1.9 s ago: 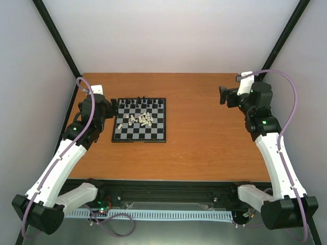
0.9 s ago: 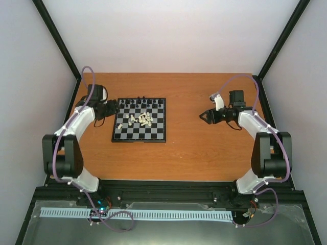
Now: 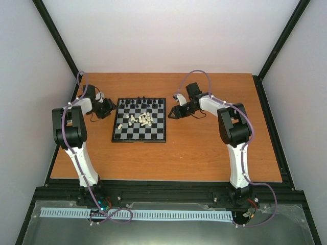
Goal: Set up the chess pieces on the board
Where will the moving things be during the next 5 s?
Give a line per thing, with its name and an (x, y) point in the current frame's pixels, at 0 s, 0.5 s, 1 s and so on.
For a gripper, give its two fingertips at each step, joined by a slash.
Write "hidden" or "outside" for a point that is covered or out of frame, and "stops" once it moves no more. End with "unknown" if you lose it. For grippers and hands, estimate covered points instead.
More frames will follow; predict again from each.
black and silver chessboard: (139, 120) (148, 123) (159, 129) (168, 137) stops
white chess king: (141, 120) (149, 123) (159, 128) (168, 136) (170, 137) stops
white chess knight: (120, 126) (128, 130) (137, 136) (146, 144) (147, 145) hidden (147, 145) stops
white chess pawn: (127, 116) (135, 120) (144, 126) (153, 133) stops
white chess pawn: (130, 124) (139, 127) (148, 134) (157, 141) stops
white chess rook: (132, 117) (140, 120) (150, 126) (159, 134) stops
robot's left gripper: (111, 113)/(118, 108) (123, 117)/(130, 112) (132, 125)/(140, 122) (141, 131)/(149, 130) (137, 130)/(148, 128) (137, 132)/(147, 133) (141, 137)/(154, 138) (130, 121)/(147, 120) (107, 122)/(126, 120) stops
robot's right gripper: (168, 117)/(174, 116) (168, 120)/(174, 119) (178, 127)/(183, 125) (188, 136)/(194, 134) (198, 134)/(204, 132) (202, 124)/(207, 119) (184, 130)/(187, 125) (170, 138)/(172, 132) (167, 138)/(169, 134) (167, 137)/(168, 136) (170, 132)/(171, 130)

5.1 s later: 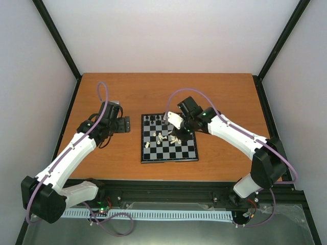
white chess king: (173, 137) (176, 150) (173, 153) stops
robot's left gripper: (109, 122)/(128, 122) (115, 124)/(133, 125) (116, 124)/(133, 125) (116, 125)/(133, 125) (120, 126)/(135, 127) (142, 132)/(151, 134) (157, 139)/(163, 141) (156, 138)/(161, 140) (146, 140)/(153, 143) (146, 144)/(151, 146) (152, 146)/(155, 147)
robot's right gripper: (172, 135)/(173, 133) (174, 149)/(174, 147) (172, 153)/(172, 151) (171, 154)/(171, 152) (171, 156)/(173, 149) (189, 133)/(193, 127) (194, 134)/(199, 128) stops

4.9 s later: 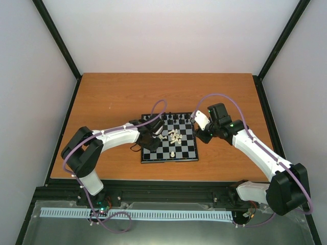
white chess knight: hidden hidden hidden hidden (166, 146) (165, 145) (167, 141) (170, 135) (169, 132) (171, 132) (165, 138)
robot's left gripper: (151, 146)/(155, 147) (151, 147)/(156, 149) (152, 149)/(155, 150) (160, 140)/(162, 141) (166, 144)/(168, 144) (168, 144)/(169, 144) (168, 144)/(169, 144) (159, 134)/(164, 137) (164, 131)/(169, 136) (168, 131)/(170, 133) (165, 131)/(166, 131)
robot's right gripper: (194, 134)/(199, 128) (193, 135)/(197, 129) (189, 138)/(193, 132) (184, 141)/(184, 132) (174, 142)/(173, 133) (170, 146)/(168, 137) (169, 144)/(168, 141) (172, 137)/(172, 134) (171, 135)/(171, 132) (170, 135)/(171, 133) (178, 135)/(181, 127)

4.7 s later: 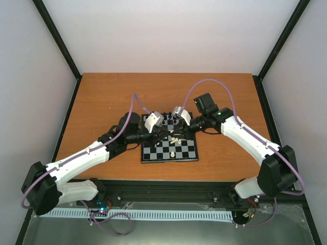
white chess knight: (171, 132) (159, 143) hidden hidden hidden hidden hidden (153, 156) stops
robot's left gripper: (169, 132)/(170, 133) (155, 139)/(156, 139) (151, 155)/(153, 156) (150, 155)/(153, 156) (150, 154)/(155, 156) (152, 155)/(155, 156) (151, 156)/(154, 158) (149, 141)/(159, 145) (151, 134)/(156, 136) stops
robot's right gripper: (171, 136)/(172, 133) (183, 137)/(187, 128) (185, 136)/(190, 127) stops

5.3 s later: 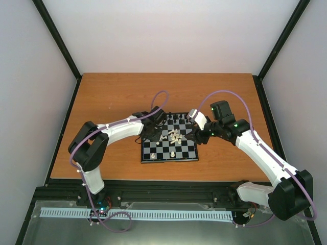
robot's left gripper: (152, 135)/(154, 136) (153, 133)/(156, 134) (152, 136)/(153, 137) (145, 145)/(147, 146) (145, 149)/(148, 150) (138, 142)/(155, 146) (132, 120)/(152, 123) (149, 133)/(158, 135) (155, 143)/(160, 145) (154, 141)/(160, 143) (157, 141)/(159, 141)

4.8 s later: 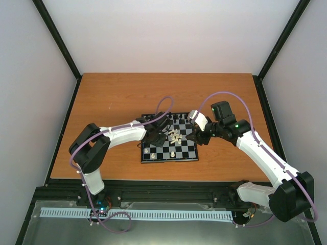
robot's left gripper: (157, 141)/(159, 142) (153, 143)/(154, 144) (152, 149)/(153, 150) (154, 148)/(155, 149) (150, 147)/(157, 150) (156, 133)/(163, 136) (157, 132)/(162, 134) (156, 130)/(158, 130) (148, 138)/(151, 139) (143, 155)/(146, 157) (145, 155)/(147, 156)

